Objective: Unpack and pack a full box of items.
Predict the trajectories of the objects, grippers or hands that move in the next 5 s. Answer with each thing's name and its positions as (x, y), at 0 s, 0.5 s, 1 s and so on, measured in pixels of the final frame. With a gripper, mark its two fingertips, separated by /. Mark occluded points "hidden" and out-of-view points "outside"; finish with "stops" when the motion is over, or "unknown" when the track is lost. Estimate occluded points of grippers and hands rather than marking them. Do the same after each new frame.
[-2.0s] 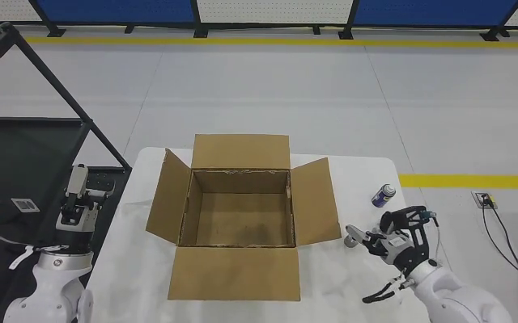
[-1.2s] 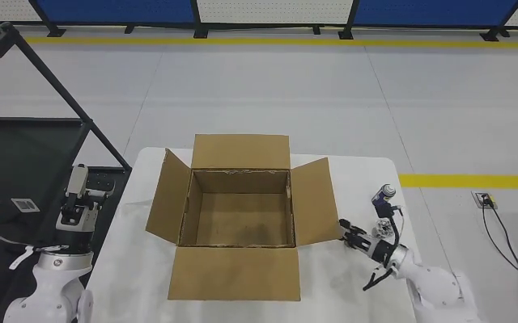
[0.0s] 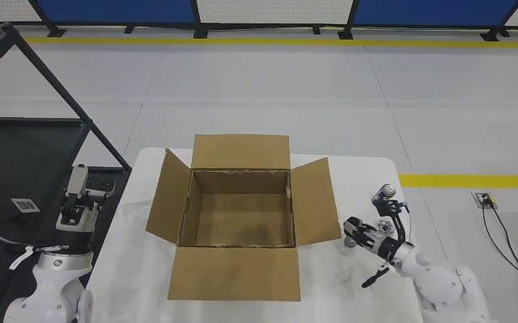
small metal cylinder: (351, 240) (351, 240) (351, 240) (351, 240) (354, 236) (364, 208) hidden hidden hidden hidden hidden
robot's left gripper: (102, 176)/(79, 167) (102, 176)/(79, 167) (102, 176)/(79, 167) (102, 176)/(79, 167) (102, 176)/(79, 167) (102, 176)/(79, 167) (67, 188)/(33, 181) (54, 200)/(14, 195) stops
robot's right gripper: (343, 222)/(343, 222) (352, 241)/(381, 234) (339, 252)/(380, 233) (336, 248)/(372, 230) (347, 235)/(355, 232) (362, 206)/(372, 202) (296, 207)/(305, 197) (233, 200)/(240, 191) (223, 193)/(231, 185) (220, 198)/(227, 191) (219, 204)/(226, 197)

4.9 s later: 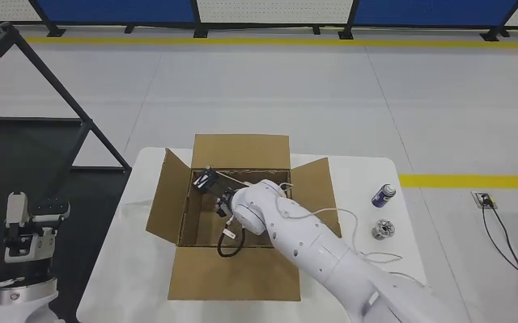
robot's right gripper: (219, 204)/(225, 197) (220, 210)/(227, 204) (218, 215)/(231, 205) (207, 220)/(237, 195) (200, 218)/(234, 190) (195, 209)/(232, 182) (201, 208)/(243, 184) (266, 215)/(319, 200) (293, 226)/(347, 216) (303, 224)/(358, 210) (380, 223)/(440, 218)

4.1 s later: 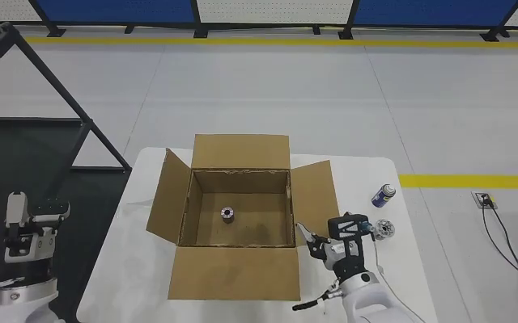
large round metal part: (383, 229) (383, 229) (383, 229) (383, 229) (384, 227) (385, 226) (367, 221) (320, 209) (274, 198) hidden hidden
robot's right gripper: (293, 226)/(347, 216) (315, 222)/(371, 209) (383, 226)/(441, 220) (370, 231)/(416, 222) (363, 234)/(406, 227) (368, 227)/(397, 224) (381, 207)/(401, 205) (339, 183)/(365, 175) (249, 200)/(269, 187) (243, 193)/(261, 184) (235, 202)/(252, 192)

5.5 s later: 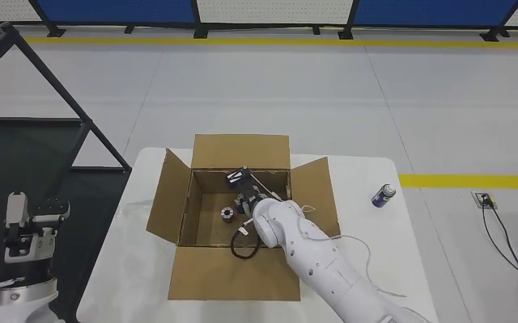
blue spray can: (384, 195) (384, 195) (384, 195) (384, 195) (383, 195) (383, 195) (383, 195) (380, 191) (366, 177) (328, 178) (279, 197)
robot's right gripper: (236, 200)/(252, 192) (229, 206)/(261, 190) (220, 209)/(262, 187) (266, 194)/(318, 181) (344, 184)/(395, 193) (366, 187)/(409, 202) (367, 185)/(402, 199) (380, 183)/(391, 188) (367, 166)/(380, 170) (325, 168)/(339, 167) (262, 190)/(276, 184)

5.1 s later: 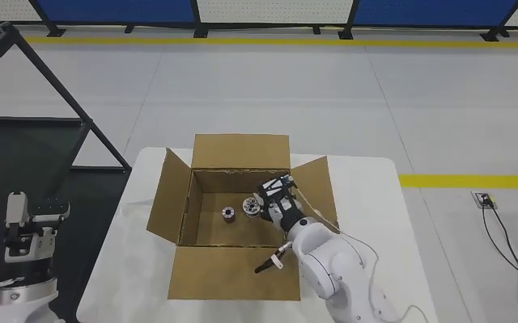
blue spray can: (270, 201) (263, 212) (265, 216) (266, 217) stops
robot's left gripper: (54, 200)/(14, 195) (54, 200)/(14, 195) (54, 200)/(14, 195) (54, 200)/(14, 195) (54, 200)/(14, 195) (54, 200)/(14, 195) (95, 192)/(76, 186) (147, 205)/(152, 203) (175, 213)/(187, 214) (196, 218)/(214, 219) (205, 220)/(225, 221)
robot's right gripper: (256, 193)/(269, 186) (251, 207)/(263, 199) (253, 214)/(264, 206) (250, 221)/(272, 206) (241, 223)/(280, 197) (238, 220)/(279, 191) (252, 213)/(286, 184) (329, 200)/(333, 181) (339, 194)/(339, 182) (335, 184)/(337, 187) (318, 202)/(310, 196)

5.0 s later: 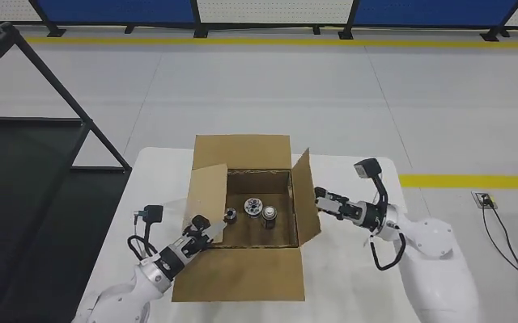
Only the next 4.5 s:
robot's left gripper: (205, 220)/(225, 221) (209, 219)/(229, 216) (213, 219)/(234, 213) (214, 219)/(235, 213) (212, 213)/(231, 208) (145, 185)/(135, 174) (97, 204)/(72, 179) (125, 217)/(116, 187) (135, 223)/(129, 192) (130, 219)/(123, 190)
robot's right gripper: (318, 202)/(310, 196) (277, 198)/(272, 196) (252, 198)/(261, 196) (248, 199)/(261, 198) (251, 198)/(261, 196) (257, 204)/(260, 198) (252, 188)/(259, 187) (233, 190)/(243, 198) (222, 195)/(230, 199) (221, 195)/(239, 202)

